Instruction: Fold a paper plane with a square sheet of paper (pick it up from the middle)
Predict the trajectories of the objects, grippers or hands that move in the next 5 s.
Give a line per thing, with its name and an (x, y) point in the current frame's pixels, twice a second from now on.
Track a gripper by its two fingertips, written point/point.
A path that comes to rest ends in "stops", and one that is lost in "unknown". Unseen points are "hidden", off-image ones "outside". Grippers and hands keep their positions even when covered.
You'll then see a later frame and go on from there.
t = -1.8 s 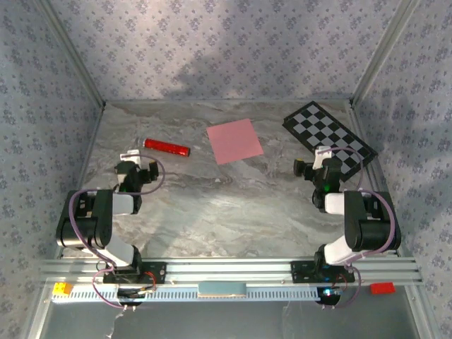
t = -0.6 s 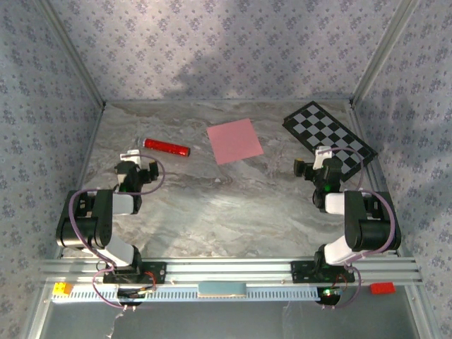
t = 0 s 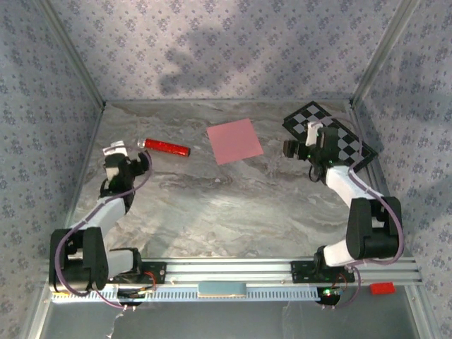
pink square paper sheet: (234, 141) (234, 141) (234, 141) (237, 153) (231, 173) (225, 190) (224, 193) (222, 198) stops
robot's left gripper: (118, 161)/(142, 153) (128, 175)/(142, 158) (156, 184)/(171, 170) (155, 186)/(172, 173) (145, 189)/(163, 174) (143, 187)/(160, 172) (147, 187)/(164, 173) (157, 187)/(172, 173) (203, 180)/(221, 173) (208, 188)/(229, 188) (208, 193)/(229, 194)
robot's right gripper: (287, 144)/(310, 143) (246, 137)/(265, 140) (230, 136)/(249, 140) (232, 153)/(252, 158) (219, 189)/(240, 197) (220, 174)/(241, 180) (217, 179)/(237, 187) (217, 178)/(237, 188) (252, 175)/(273, 187) (263, 178)/(283, 190) (264, 178)/(283, 191)

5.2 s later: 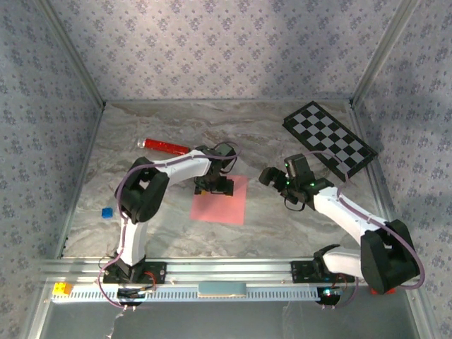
pink square paper sheet: (219, 198) (217, 199) (215, 200) (214, 201) (214, 201) (214, 201) (214, 200) (222, 187) (233, 183) (239, 190) (238, 194)
robot's left gripper: (205, 194)/(226, 195) (199, 196)/(220, 197) (201, 198)/(223, 198) (202, 197)/(225, 198) (202, 198)/(225, 198) (203, 197)/(224, 197) (205, 198)/(219, 197) (214, 185)/(223, 184) (230, 179)/(236, 176) (233, 191)/(239, 187) (227, 196)/(235, 191)
robot's right gripper: (263, 178)/(282, 191) (258, 176)/(278, 187) (258, 177)/(278, 188) (258, 181)/(279, 192) (258, 179)/(279, 190) (257, 175)/(277, 186) (259, 172)/(280, 182) (277, 172)/(297, 186) (277, 175)/(293, 188) (272, 177)/(286, 187) (269, 173)/(283, 183)

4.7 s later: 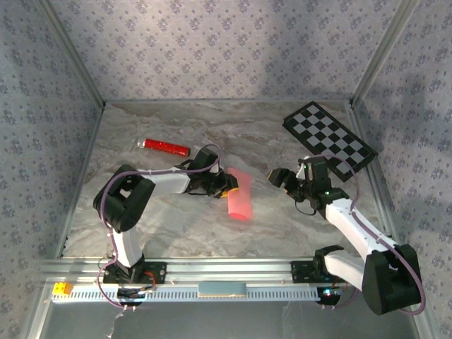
pink square paper sheet: (239, 194) (237, 194) (235, 195) (232, 197) stops
robot's left gripper: (232, 192)/(238, 188) (226, 195)/(237, 190) (219, 192)/(229, 189) (217, 194)/(227, 192) (214, 195)/(224, 193) stops
robot's right gripper: (270, 177)/(284, 187) (267, 174)/(281, 184) (261, 180)/(272, 187) (253, 183)/(262, 187) (248, 186)/(256, 190) stops

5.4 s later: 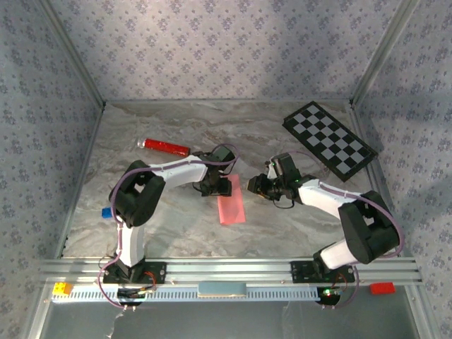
robot's left gripper: (213, 195)/(226, 195) (213, 195)/(226, 195) (213, 195)/(226, 196) (213, 195)/(226, 196) (213, 191)/(226, 189) (224, 181)/(227, 180) (230, 187)/(230, 187) (225, 194)/(225, 194) (225, 191)/(225, 191) (226, 198)/(226, 198) (227, 198)/(227, 198)
robot's right gripper: (248, 188)/(254, 191) (240, 191)/(242, 192) (236, 192)/(236, 193) (234, 195)/(234, 195) (235, 194)/(235, 195) (238, 192)/(239, 192) stops

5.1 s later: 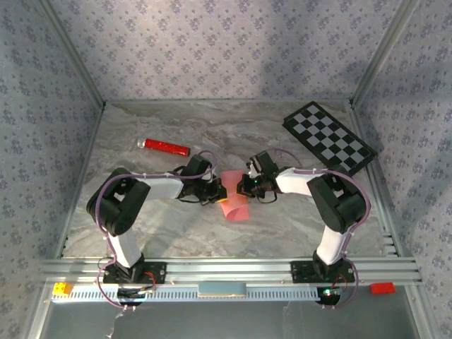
robot's left gripper: (227, 198)/(227, 198) (226, 202)/(226, 202) (226, 200)/(226, 200) (225, 207)/(225, 207) (228, 204)/(229, 204) (226, 211)/(226, 211) (226, 209)/(227, 208) (226, 213)/(226, 213) (226, 211)/(227, 211) (226, 218)/(227, 218) (222, 222)/(224, 221)

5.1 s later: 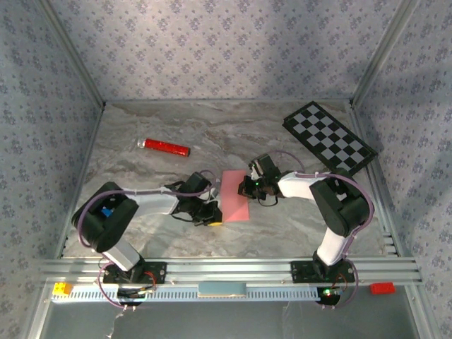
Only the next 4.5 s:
robot's left gripper: (221, 223)/(222, 222) (219, 190)/(220, 189) (226, 187)/(227, 186) (225, 188)/(226, 187) (223, 182)/(224, 181) (223, 181)/(224, 180) (223, 178)/(224, 178) (222, 175)/(223, 174) (221, 173)/(222, 172) (218, 166)/(220, 165)

